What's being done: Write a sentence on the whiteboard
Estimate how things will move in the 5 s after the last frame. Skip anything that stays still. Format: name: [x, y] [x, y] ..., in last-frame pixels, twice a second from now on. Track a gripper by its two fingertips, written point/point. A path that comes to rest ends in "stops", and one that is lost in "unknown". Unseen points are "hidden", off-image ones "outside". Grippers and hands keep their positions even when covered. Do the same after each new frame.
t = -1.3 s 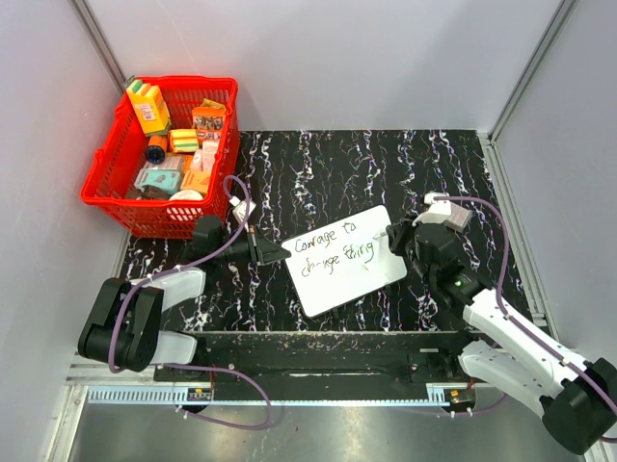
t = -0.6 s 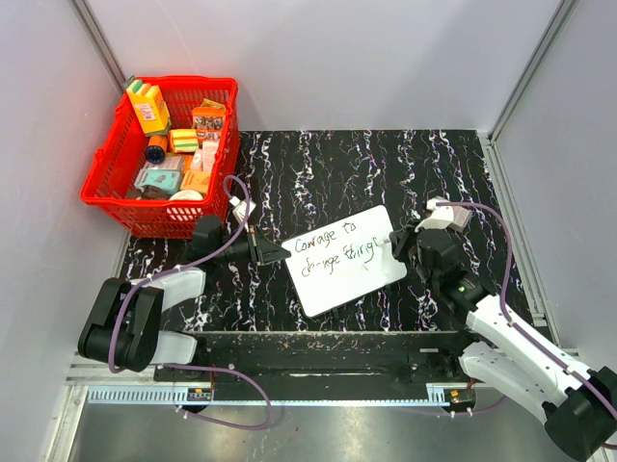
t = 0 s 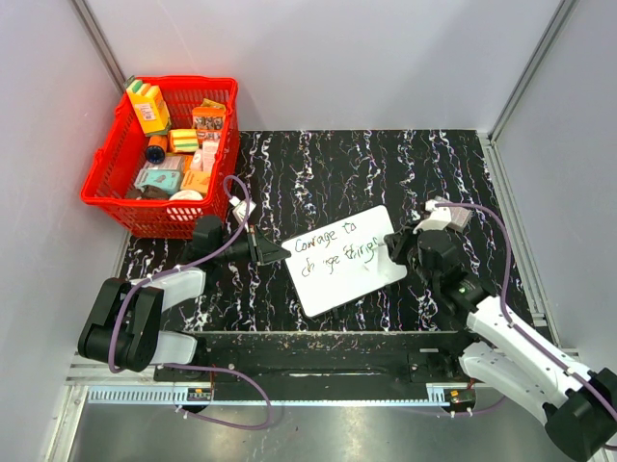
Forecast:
white marker pen: [394, 243] [402, 240] [405, 244] [395, 263] [384, 300] [378, 316] [377, 321] stops
left gripper: [291, 253]/[289, 256] [292, 252]/[290, 255] [292, 246]/[289, 250] [288, 256]/[274, 277] [280, 244]/[260, 274] [279, 236]/[258, 268] [282, 234]/[259, 267] [288, 235]/[266, 266] [300, 242]/[278, 268] [274, 227]/[270, 260] [250, 215]/[261, 253]
right gripper: [385, 237]/[389, 247] [398, 237]/[402, 245] [401, 241]/[405, 248] [395, 259]/[399, 266] [385, 294]/[389, 302] [379, 308]/[384, 315] [378, 305]/[388, 316] [374, 289]/[395, 309] [382, 263]/[396, 283] [399, 241]/[400, 261] [410, 231]/[404, 253]

